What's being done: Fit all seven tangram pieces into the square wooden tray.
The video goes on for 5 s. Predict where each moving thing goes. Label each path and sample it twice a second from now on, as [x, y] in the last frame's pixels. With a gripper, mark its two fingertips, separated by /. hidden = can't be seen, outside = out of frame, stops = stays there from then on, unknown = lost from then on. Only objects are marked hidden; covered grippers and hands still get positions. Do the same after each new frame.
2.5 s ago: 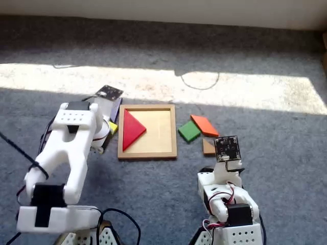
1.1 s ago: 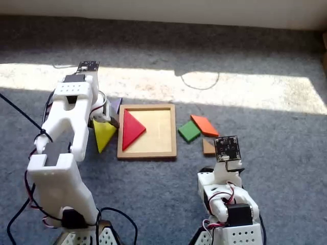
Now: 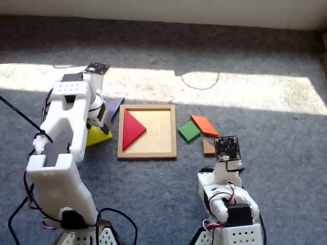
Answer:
large yellow triangle: [97, 131] [96, 132] [96, 132] [96, 132] [96, 132] [96, 132] [96, 132] [98, 127] [99, 123] [98, 122] [97, 121]
left gripper: [91, 127]/[108, 134] [94, 127]/[101, 132] [80, 121]/[85, 124] [72, 119]/[77, 121] [81, 128]/[91, 130] [86, 133]/[113, 140] [88, 129]/[114, 139] [88, 129]/[109, 138] [89, 127]/[107, 134] [88, 122]/[109, 128] [88, 117]/[110, 122]

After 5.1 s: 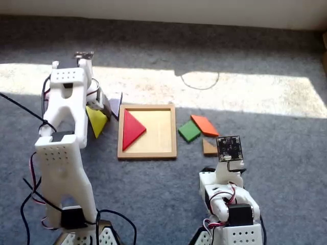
large yellow triangle: [97, 120] [94, 122] [92, 124] [91, 125] [92, 125] [95, 122] [105, 123] [117, 128] [120, 132] stops
purple triangle: [115, 105] [115, 104] [115, 104] [115, 103] [115, 103] [115, 103] [122, 100] [128, 96] stops
small blue triangle: hidden hidden hidden [99, 101] [100, 100] [102, 98] hidden hidden hidden [107, 90] [107, 90]
left gripper: [88, 116]/[110, 120] [86, 117]/[107, 121] [83, 117]/[104, 122] [83, 118]/[103, 124] [88, 120]/[107, 127] [93, 119]/[102, 123] [104, 117]/[111, 120] [121, 118]/[125, 120] [112, 119]/[117, 122] [95, 120]/[101, 122] [97, 130]/[103, 132]

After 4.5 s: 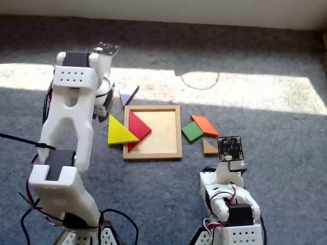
large yellow triangle: [120, 133] [120, 133] [130, 137] [139, 143] [139, 143] [145, 135] [150, 132] [151, 130] stops
left gripper: [95, 120]/[101, 122] [97, 130]/[103, 132] [116, 132]/[122, 135] [130, 133]/[136, 136] [130, 137]/[135, 139] [138, 127]/[144, 130] [145, 120]/[151, 122] [147, 116]/[152, 118] [152, 128]/[157, 130] [152, 125]/[158, 127] [151, 118]/[156, 119]

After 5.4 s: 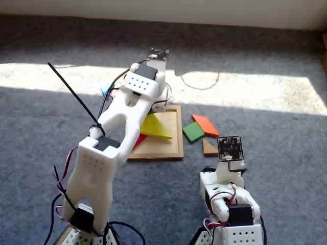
large yellow triangle: [153, 128] [153, 126] [157, 125] [158, 119] [157, 115] stops
left gripper: [150, 112]/[155, 113] [141, 116]/[147, 117] [144, 123]/[149, 124] [156, 131]/[161, 133] [155, 113]/[161, 114] [153, 102]/[158, 103] [152, 110]/[158, 112] [141, 118]/[146, 120] [114, 124]/[120, 125] [80, 144]/[86, 143] [66, 159]/[72, 157]
right gripper: [207, 169]/[214, 169] [207, 169]/[214, 169] [209, 169]/[216, 169] [209, 169]/[216, 169] [209, 169]/[216, 169] [209, 169]/[216, 169] [209, 169]/[216, 169] [209, 169]/[216, 169] [209, 169]/[216, 169] [210, 165]/[217, 165] [182, 146]/[188, 149]

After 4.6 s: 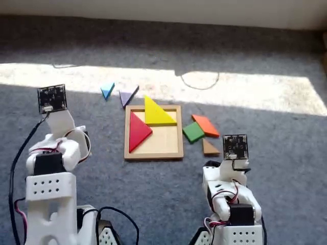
left gripper: [73, 148]/[79, 147] [65, 162]/[70, 160] [59, 169]/[65, 166] [58, 169]/[63, 167] stops
right gripper: [211, 163]/[218, 164] [174, 141]/[181, 145] [150, 131]/[156, 135] [141, 126]/[147, 129] [145, 125]/[151, 128] [153, 128]/[159, 131] [161, 132]/[167, 134] [148, 124]/[154, 127] [147, 125]/[153, 127] [160, 132]/[166, 134] [169, 125]/[175, 127]

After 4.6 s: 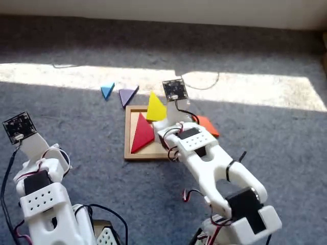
large yellow triangle: [158, 112] [158, 112] [158, 112] [148, 110] [144, 109] [144, 109] [144, 109] [144, 110] [148, 115] [152, 121] [157, 128]
large red triangle: [143, 134] [143, 134] [142, 134] [139, 133] [138, 133] [138, 133] [138, 133] [138, 133] [139, 136] [141, 142] [143, 148]
square wooden tray: [154, 132] [154, 132] [154, 132] [154, 132] [154, 132] [154, 132] [154, 132] [154, 133] [154, 138] [156, 145] [159, 152]
green square: [194, 132] [194, 132] [194, 132] [194, 132] [194, 132] [194, 132] [194, 132] [194, 132] [195, 133] [198, 135] [201, 137]
left gripper: [58, 169]/[63, 167] [55, 171]/[61, 168] [53, 173]/[59, 169] [53, 173]/[59, 169] [53, 173]/[59, 169] [52, 173]/[57, 170] [50, 174]/[56, 171] stops
right gripper: [163, 133]/[169, 135] [170, 123]/[176, 125] [173, 115]/[180, 117] [161, 115]/[167, 117] [156, 110]/[163, 114] [163, 123]/[169, 126] [171, 145]/[177, 147] [172, 152]/[178, 153] [167, 158]/[174, 159] [168, 159]/[174, 160] [170, 158]/[176, 159]

